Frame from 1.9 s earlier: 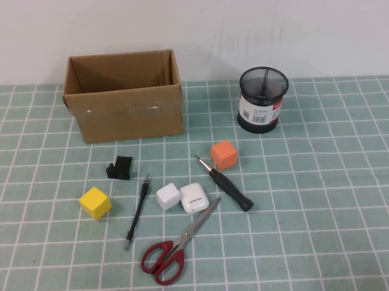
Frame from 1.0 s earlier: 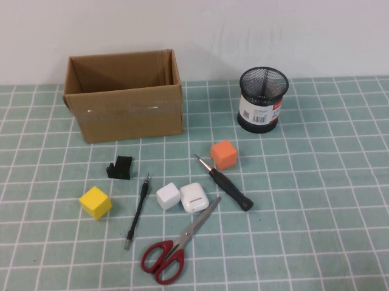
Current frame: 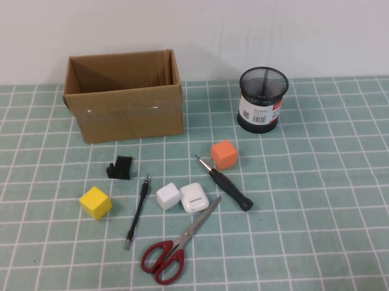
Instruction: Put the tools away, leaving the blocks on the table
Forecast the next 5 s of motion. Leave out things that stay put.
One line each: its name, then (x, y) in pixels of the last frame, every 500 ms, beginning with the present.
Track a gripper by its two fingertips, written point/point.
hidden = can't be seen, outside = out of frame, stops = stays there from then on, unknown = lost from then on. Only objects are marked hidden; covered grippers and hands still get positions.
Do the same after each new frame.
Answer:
thin black flexible screwdriver shaft: (137, 211) (137, 211) (137, 211) (137, 211) (137, 211) (137, 212) (136, 212) (137, 209) (147, 176) (190, 103) (267, 40)
robot's left gripper: outside outside outside (53, 206)/(53, 206) (134, 193)/(134, 193) (139, 184)/(153, 189) (133, 190)/(148, 194) (143, 192)/(147, 194) (150, 161)/(154, 162) (194, 76)/(198, 78) (271, 12)/(274, 13)

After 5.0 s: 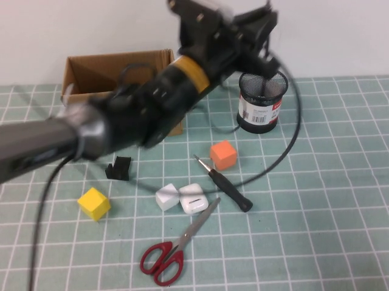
thin black flexible screwdriver shaft: (267, 40) (276, 58) (267, 72) (264, 93) (263, 106) stops
robot's left gripper: (271, 12)/(274, 13) (284, 33)/(287, 34) (272, 46)/(275, 48) (264, 48)/(278, 54) (263, 47)/(266, 48) (236, 142)/(237, 142) (200, 230)/(201, 231) (191, 243)/(203, 257) (181, 226)/(194, 238) (184, 229)/(195, 240) (187, 232)/(197, 241)

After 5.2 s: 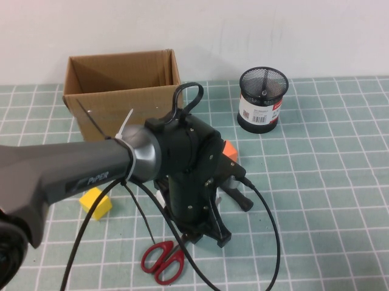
red-handled scissors: (176, 246) (154, 229) (122, 147) (102, 55) (105, 70) (105, 75) hidden hidden hidden hidden hidden
robot's left gripper: (187, 233)/(195, 241) (170, 232)/(173, 236) (123, 134)/(125, 140) (127, 43)/(129, 49) (120, 56)/(122, 61) (118, 67)/(120, 75) (123, 37)/(132, 57) (80, 59)/(80, 59) (33, 172)/(33, 172) (25, 188)/(25, 188) outside

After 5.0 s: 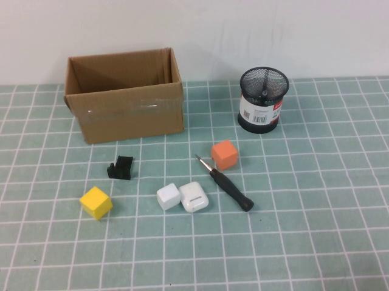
robot's right gripper: outside outside outside outside outside outside outside (271, 145)/(272, 145) (206, 153)/(224, 141) (208, 170)/(225, 157) (219, 166)/(219, 166)

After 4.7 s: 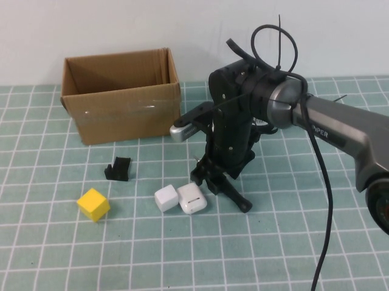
black-handled screwdriver: (226, 185) (227, 175) (305, 94) (303, 32) (274, 49) (266, 65) (258, 87) (255, 94) stops
robot's right gripper: (210, 175)/(223, 164) (229, 146)/(229, 146) (316, 40)/(316, 40) outside outside (267, 19)/(277, 16) (271, 3)/outside (351, 7)/(351, 7) outside outside outside

